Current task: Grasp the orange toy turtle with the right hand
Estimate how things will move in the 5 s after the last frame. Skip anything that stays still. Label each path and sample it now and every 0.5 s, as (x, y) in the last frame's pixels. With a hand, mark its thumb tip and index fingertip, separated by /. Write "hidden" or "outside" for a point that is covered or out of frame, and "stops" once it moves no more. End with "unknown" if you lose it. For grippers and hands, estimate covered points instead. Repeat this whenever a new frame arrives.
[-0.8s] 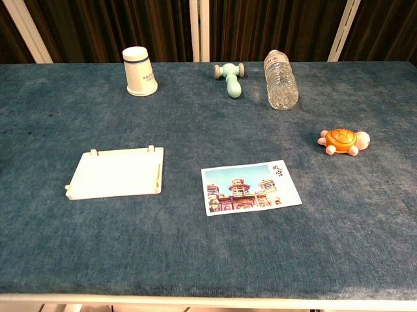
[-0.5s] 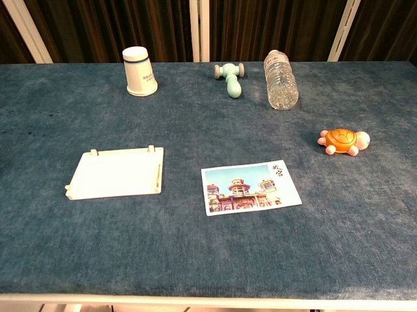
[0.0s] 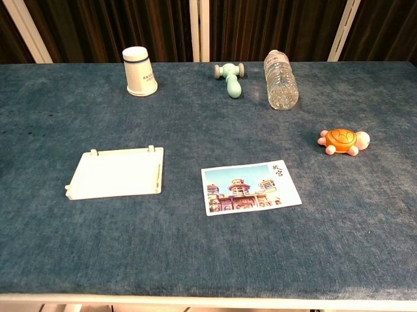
orange toy turtle: (343, 141) (343, 141) (343, 141) (347, 142) (348, 146) (350, 148) (352, 148) (349, 149) (345, 149) (347, 150) (352, 148)
right robot hand: outside outside (356, 149)/(329, 97) (347, 149)/(334, 130) (349, 154)/(327, 117) (353, 158)/(324, 108) (351, 157)/(337, 131) (348, 158)/(340, 138) (353, 163)/(335, 134) (352, 160)/(348, 140) (369, 161)/(347, 125)

